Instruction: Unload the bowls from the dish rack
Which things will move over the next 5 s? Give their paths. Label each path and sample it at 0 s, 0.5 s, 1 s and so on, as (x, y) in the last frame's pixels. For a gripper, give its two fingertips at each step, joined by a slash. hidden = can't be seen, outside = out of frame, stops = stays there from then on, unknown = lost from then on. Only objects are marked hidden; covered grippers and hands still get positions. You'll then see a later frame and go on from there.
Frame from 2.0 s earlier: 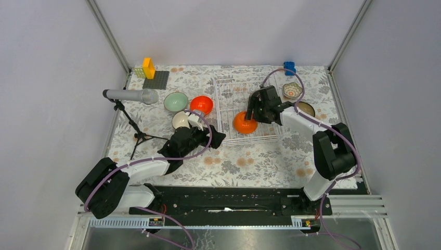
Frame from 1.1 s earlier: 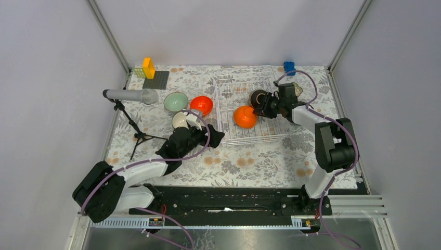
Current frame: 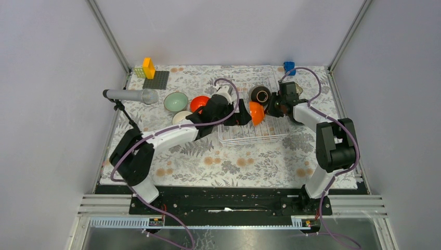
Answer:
orange bowl with white interior: (256, 113) (257, 113) (259, 114) (257, 114) (239, 107) (196, 101) (192, 99) (194, 98) (194, 102) hidden hidden
robot's left gripper: (234, 117)/(251, 117) (246, 118)/(259, 117) (261, 114)/(261, 114) (262, 115)/(262, 115) (246, 111)/(246, 111) (210, 106)/(210, 106) (205, 105)/(205, 105) (204, 104)/(204, 104) (204, 112)/(204, 112) (203, 113)/(203, 113) (201, 104)/(210, 120)
robot's right gripper: (264, 113)/(266, 113) (265, 114)/(266, 114) (268, 117)/(271, 118) (280, 112)/(284, 113) (279, 110)/(283, 111) (277, 111)/(280, 111) (276, 110)/(279, 110) (274, 110)/(277, 111) (273, 110)/(276, 110) (273, 109)/(276, 110) (267, 110)/(276, 111)

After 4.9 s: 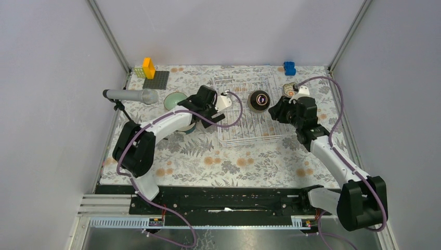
dark brown bowl with patterned rim: (259, 101) (259, 101) (259, 101) (258, 101) (258, 101) (260, 102) (265, 107) (268, 111) (268, 111) (268, 115) (267, 126)
white wire dish rack: (249, 108) (249, 108) (249, 108) (249, 108) (249, 108) (250, 109) (254, 112) stops
robot's left gripper: (201, 104)/(209, 120) (209, 103)/(222, 119) (210, 115)/(230, 119) (213, 122)/(230, 124) (218, 123)/(229, 125) (221, 124)/(224, 124) (219, 122)/(219, 122) stops
robot's right gripper: (269, 109)/(276, 110) (260, 104)/(276, 106) (261, 97)/(275, 104) (256, 95)/(270, 103) (254, 92)/(269, 101) (253, 108)/(261, 110) (259, 101)/(271, 106) (265, 97)/(278, 103) (263, 98)/(280, 103) (259, 99)/(275, 104) (252, 116)/(265, 120)

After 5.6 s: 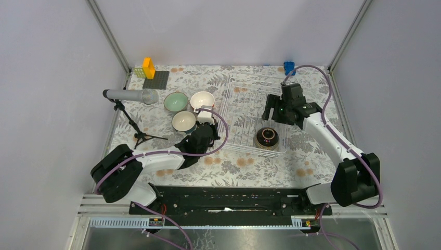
dark brown bowl with patterned rim: (266, 138) (266, 138) (263, 137) (235, 128) (234, 128) (233, 127) (232, 127) (232, 128) (235, 128) (245, 121) (266, 118)
robot's right gripper: (263, 117)/(279, 120) (271, 128)/(279, 129) (264, 129)/(271, 129) (234, 119)/(242, 118) (236, 122)/(251, 121) (234, 119)/(247, 123) (230, 120)/(243, 126) (231, 119)/(243, 127) (238, 122)/(248, 130) (245, 116)/(257, 122) (268, 115)/(283, 117)

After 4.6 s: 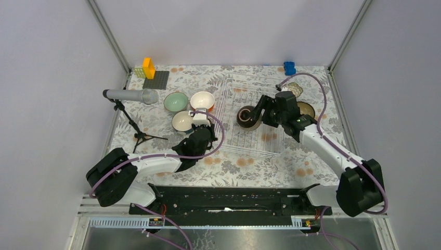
dark brown bowl with patterned rim: (249, 118) (268, 120) (269, 126) (266, 125) (264, 122) (265, 123) (280, 121) (303, 114) stops
robot's right gripper: (250, 114)/(262, 118) (271, 118)/(287, 120) (267, 122)/(282, 121) (253, 121)/(272, 119) (250, 123)/(263, 121) (252, 127)/(255, 127) (261, 120)/(261, 120) (291, 116)/(291, 116) (298, 110)/(298, 110) (295, 107)/(295, 107) (289, 107)/(297, 108)

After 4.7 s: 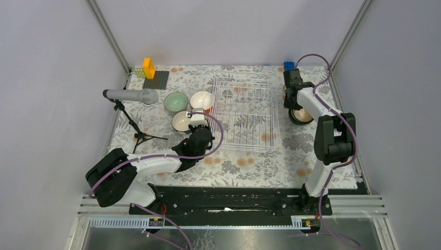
robot's left gripper: (207, 123)/(207, 123) (207, 123)/(207, 123) (207, 123)/(210, 123) (204, 120)/(219, 121) (191, 119)/(210, 120) (179, 119)/(200, 119) (164, 122)/(184, 119) (158, 122)/(177, 120) (151, 120)/(170, 117) (154, 116)/(171, 115) (155, 120)/(173, 119)
robot's right gripper: (291, 108)/(295, 109) (289, 101)/(300, 104) (279, 110)/(298, 113) (276, 114)/(294, 117) (283, 123)/(302, 124) (290, 126)/(309, 129) (289, 121)/(307, 124) stops

